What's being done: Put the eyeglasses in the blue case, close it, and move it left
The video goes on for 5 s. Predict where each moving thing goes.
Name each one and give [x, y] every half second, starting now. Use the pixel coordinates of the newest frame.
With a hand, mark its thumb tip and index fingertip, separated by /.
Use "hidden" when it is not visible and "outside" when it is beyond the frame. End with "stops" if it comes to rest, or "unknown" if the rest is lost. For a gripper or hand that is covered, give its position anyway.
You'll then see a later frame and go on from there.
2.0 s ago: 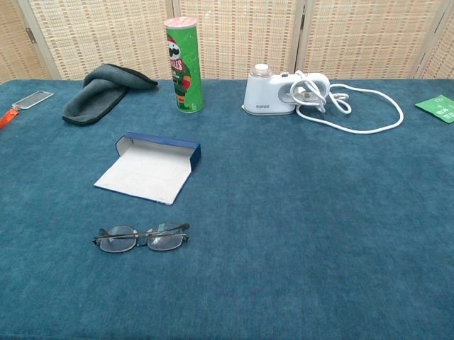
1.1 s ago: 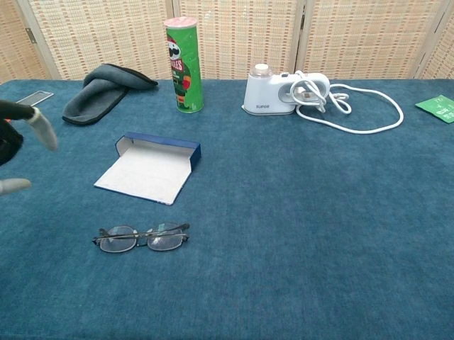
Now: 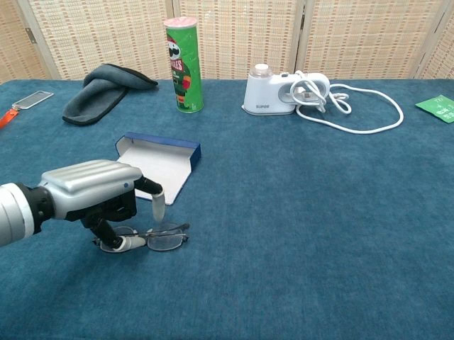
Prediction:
black-framed eyeglasses: [141, 238] [140, 239] [135, 235] [137, 191] [149, 166] [147, 168] [148, 167] [149, 167] [152, 163] [153, 158] [154, 158]
left robot hand: [144, 242]/[159, 220] [142, 246]/[153, 228] [137, 233]/[140, 228] [136, 190]/[138, 186] [150, 165]/[152, 161] [146, 166]/[155, 150] [140, 167]/[162, 121] [140, 166]/[164, 107] [145, 161]/[168, 105] [146, 156]/[164, 99] [136, 158]/[154, 100]

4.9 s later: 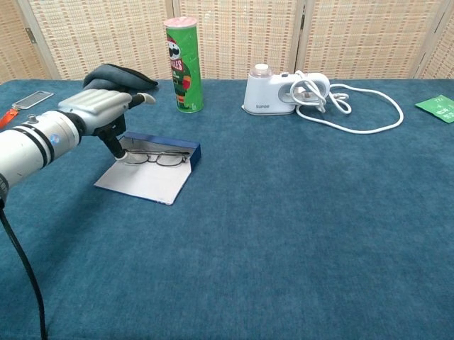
black-framed eyeglasses: [153, 158] [156, 156] [159, 155] [160, 154] [160, 154] [160, 154] [161, 154] [164, 149] [170, 140] [177, 134] [179, 131]
blue glasses case: [149, 167] [149, 167] [149, 167] [149, 167] [149, 167] [149, 167] [150, 167] [153, 161] [160, 151] [171, 137] [174, 134]
left robot hand: [135, 159]/[154, 101] [140, 152]/[156, 97] [143, 149]/[160, 91] [136, 165]/[164, 100] [131, 186]/[166, 121] [132, 196]/[166, 133] [135, 199]/[167, 138] [137, 191]/[164, 130] [140, 176]/[162, 114] [156, 154]/[171, 95] [166, 143]/[175, 104]

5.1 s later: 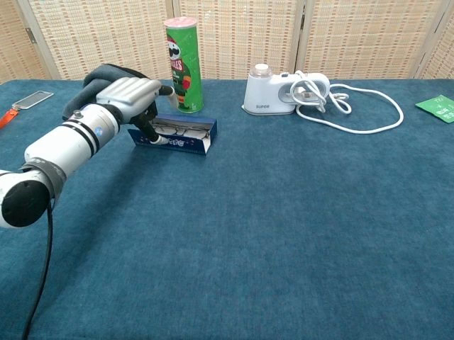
black-framed eyeglasses: [179, 131] [179, 131] [173, 136] [143, 154] [111, 166] hidden hidden hidden hidden hidden hidden
blue glasses case: [174, 134] [174, 134] [168, 138] [139, 153] [105, 163] [105, 158] [107, 148] [104, 135] stops
left robot hand: [167, 141]/[176, 107] [171, 142]/[168, 135] [154, 152]/[149, 145] [111, 160]/[107, 152] [87, 161]/[81, 154] [105, 156]/[101, 147] [111, 144]/[108, 137] [106, 130]/[102, 123] [100, 120]/[105, 107] [88, 120]/[104, 93] [87, 127]/[103, 95]

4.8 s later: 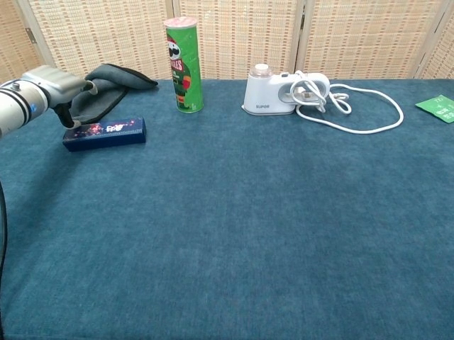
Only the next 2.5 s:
blue glasses case: [105, 135] [105, 135] [105, 135] [106, 139] [109, 145] [111, 147]
left robot hand: [79, 124]/[96, 93] [98, 132]/[114, 98] [103, 142]/[119, 108] [106, 150]/[118, 123] [109, 153]/[124, 119] [107, 154]/[131, 110]

